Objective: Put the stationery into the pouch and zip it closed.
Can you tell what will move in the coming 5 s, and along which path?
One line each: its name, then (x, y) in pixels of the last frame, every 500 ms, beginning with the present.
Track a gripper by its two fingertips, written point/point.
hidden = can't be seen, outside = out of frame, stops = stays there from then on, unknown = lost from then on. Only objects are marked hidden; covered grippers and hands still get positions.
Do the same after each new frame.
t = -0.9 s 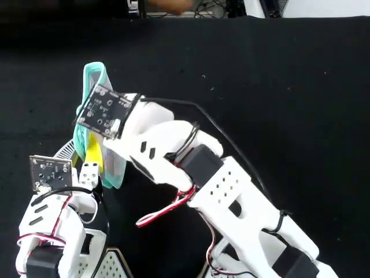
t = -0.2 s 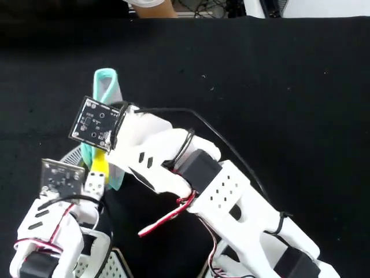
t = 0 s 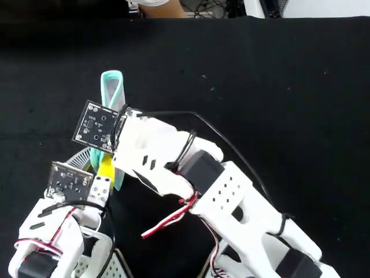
translucent teal zipper pouch: (109, 131) (116, 133) (119, 134) (121, 135) (122, 135) (125, 134) (125, 131) (127, 131) (130, 131) (131, 132) (121, 127)
yellow pen: hidden (116, 136) (119, 137) hidden hidden hidden hidden hidden hidden (130, 143) (131, 144)
left gripper: (108, 147)/(102, 145) (113, 150)/(107, 148) (116, 149)/(110, 147) (118, 149)/(112, 147) (120, 150)/(113, 147) (122, 150)/(115, 147) (122, 149)/(116, 145) (121, 149)/(116, 145) (122, 149)/(116, 145) (122, 149)/(116, 146) (111, 145)/(105, 144)
right gripper: (106, 142)/(111, 124) (120, 148)/(126, 131) (135, 137)/(138, 131) (139, 134)/(142, 129) (140, 133)/(143, 128) (147, 123)/(150, 119) (147, 109)/(151, 105) (155, 85)/(159, 81) (165, 60)/(169, 57) (171, 45)/(175, 42) (165, 65)/(168, 61)

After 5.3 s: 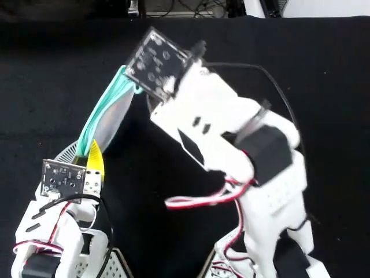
translucent teal zipper pouch: (104, 119) (86, 124) (60, 130) (60, 140) (90, 143) (121, 146) (139, 148) stops
red pen: hidden (95, 123) (76, 119) hidden hidden hidden (145, 135) (145, 135) (145, 135) (144, 134) (142, 134)
yellow pen: hidden (87, 134) (68, 133) hidden hidden hidden (121, 149) stops
left gripper: (94, 139)/(88, 139) (76, 135)/(70, 136) (48, 125)/(41, 126) (54, 111)/(45, 112) (105, 99)/(88, 98) (156, 87)/(130, 85) (153, 107)/(130, 105) (101, 159)/(89, 157) (98, 177)/(89, 176) (99, 182)/(91, 181) (99, 181)/(91, 180)
right gripper: (152, 97)/(156, 92) (144, 102)/(158, 89) (193, 121)/(205, 113) (224, 147)/(234, 144) (225, 154)/(234, 151) (225, 162)/(233, 159) (225, 166)/(233, 163) stops

